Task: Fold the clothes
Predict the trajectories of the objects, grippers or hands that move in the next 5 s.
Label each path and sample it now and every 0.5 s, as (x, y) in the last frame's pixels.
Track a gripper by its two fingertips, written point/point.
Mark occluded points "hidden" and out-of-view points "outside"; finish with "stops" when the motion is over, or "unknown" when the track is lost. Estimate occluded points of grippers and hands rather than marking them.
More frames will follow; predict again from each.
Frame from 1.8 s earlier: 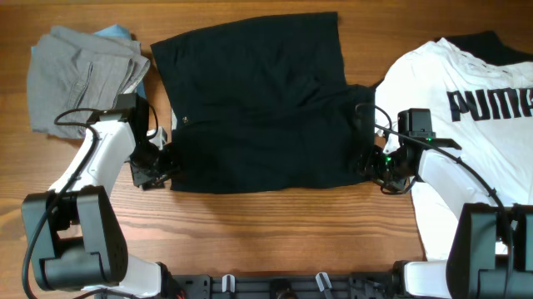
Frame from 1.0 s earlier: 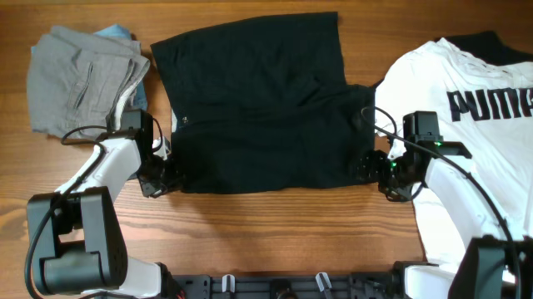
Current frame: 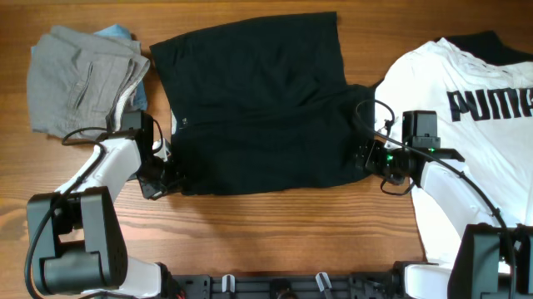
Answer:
robot's right gripper: (352, 156)/(373, 166) (354, 148)/(380, 158) (349, 135)/(353, 136) (347, 119)/(365, 121) (339, 123)/(347, 123) (350, 101)/(367, 105) (350, 94)/(360, 96) (349, 86)/(350, 86) (361, 100)/(374, 107) (365, 160)/(380, 172) (365, 166)/(370, 171)

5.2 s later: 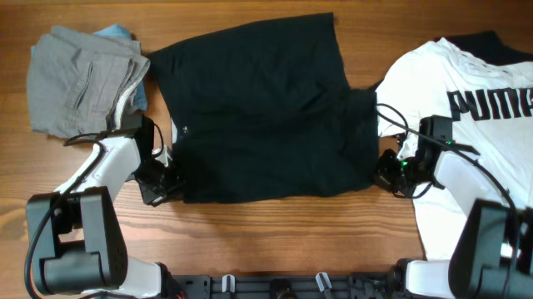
black shorts: (261, 115) (268, 128) (272, 130) (276, 122) (259, 148) (254, 87) (266, 59) (271, 91) (263, 88) (285, 90) (308, 92)
robot's left gripper: (185, 196)/(186, 196) (175, 193)/(176, 193) (164, 187)/(164, 186) (164, 188)/(164, 188) (71, 157)/(71, 157) (126, 25)/(126, 24) (117, 62)/(117, 62) (166, 98)/(166, 98) outside (158, 2)/(164, 2) (185, 63)/(192, 63)
robot's right gripper: (370, 178)/(370, 178) (400, 149)/(401, 150) (417, 123)/(417, 123) (410, 111)/(410, 112) (462, 114)/(463, 115) outside (455, 14)/(456, 14) (424, 82)/(424, 82) outside outside (414, 61)/(416, 62)

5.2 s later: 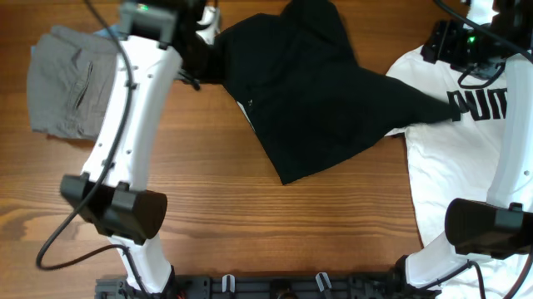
black shorts: (316, 93) (316, 93) (316, 93) (316, 94) (310, 99) (296, 110) (288, 119) (244, 152) (225, 166) (225, 166) (232, 164)
robot's left gripper: (210, 78)/(222, 78) (256, 141)/(272, 143) (246, 148)/(246, 148) (265, 138)/(286, 136) (201, 158)/(201, 158) (208, 127)/(235, 122) (250, 122)/(255, 121) (148, 151)/(152, 149) (152, 143)/(156, 142) (187, 158)/(191, 156) (190, 164)/(194, 163)
robot's right gripper: (420, 56)/(453, 66) (430, 54)/(464, 66) (427, 56)/(461, 68) (427, 57)/(461, 69) (427, 58)/(461, 70) (419, 56)/(453, 67) (419, 57)/(453, 68) (417, 58)/(450, 69) (321, 74)/(344, 73) (270, 71)/(289, 71) (321, 78)/(337, 85)

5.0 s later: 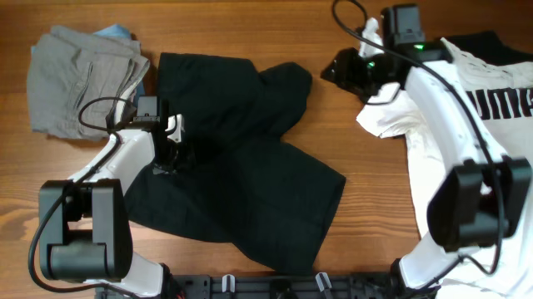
black shorts: (232, 164) (232, 164) (234, 163) (237, 162) (238, 161) (239, 161) (240, 160) (240, 159) (240, 158) (242, 155) (255, 148)
robot's left gripper: (190, 164)/(194, 163) (190, 164)/(195, 163) (190, 164)/(194, 163) (191, 163)/(195, 162) (191, 162)/(195, 161) (190, 161)/(196, 160) (190, 161)/(196, 160) (190, 161)/(197, 160) (190, 161)/(197, 159) (184, 160)/(207, 154) (168, 154)/(198, 147)
robot's right gripper: (321, 78)/(337, 85) (307, 78)/(327, 82) (299, 88)/(303, 88) (333, 93)/(357, 95) (312, 86)/(323, 87) (337, 56)/(366, 58) (333, 88)/(353, 93) (338, 88)/(347, 90) (352, 45)/(352, 45) (353, 71)/(368, 81) (346, 130)/(347, 130)

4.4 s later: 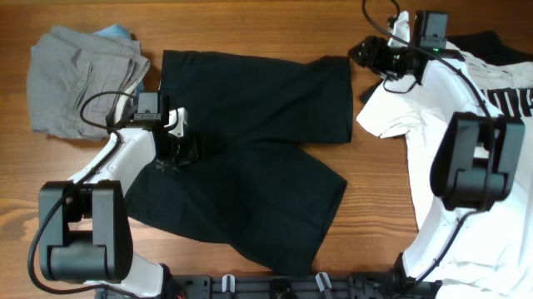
black shorts: (240, 156) (253, 149) (265, 143) (278, 136) (278, 134) (279, 131) (279, 129) (279, 127) (280, 124) stops
robot's left gripper: (184, 159)/(207, 154) (171, 155)/(199, 148) (169, 155)/(197, 148) (174, 169)/(196, 163) (176, 177)/(194, 171) (167, 196)/(197, 184) (157, 200)/(183, 181) (160, 196)/(181, 181) (172, 205)/(172, 205) (155, 191)/(176, 174) (182, 206)/(194, 192)
robot's right gripper: (350, 55)/(366, 64) (333, 139)/(340, 142) (368, 94)/(389, 106) (367, 161)/(378, 168) (393, 123)/(395, 125) (383, 152)/(404, 168) (359, 212)/(374, 226) (367, 209)/(367, 210) (371, 201)/(371, 202) (383, 179)/(384, 179) (385, 179)/(386, 179)

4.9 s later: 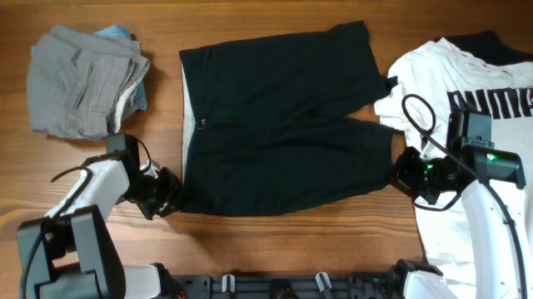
black shorts: (282, 121) (282, 124) (282, 127) (280, 134) (276, 144) (266, 146) (254, 152) (253, 152) (258, 142) (261, 135) (261, 135)
robot's left gripper: (182, 206)/(190, 198) (184, 220)/(197, 206) (192, 209)/(192, 209) (150, 188)/(151, 188) (152, 197)/(152, 197) (159, 198)/(159, 198) (142, 188)/(147, 182) (138, 186)/(144, 180) (134, 187)/(147, 174) (155, 176)/(156, 176) (172, 165)/(176, 164)
robot's right gripper: (384, 179)/(385, 179) (386, 178)/(387, 178) (388, 177)/(388, 178) (409, 177)/(409, 177) (408, 118)/(409, 118) (363, 75)/(365, 75) (338, 77)/(351, 82) (314, 116)/(321, 117) (322, 61)/(323, 62) (330, 95)/(332, 96) (286, 61)/(286, 61)

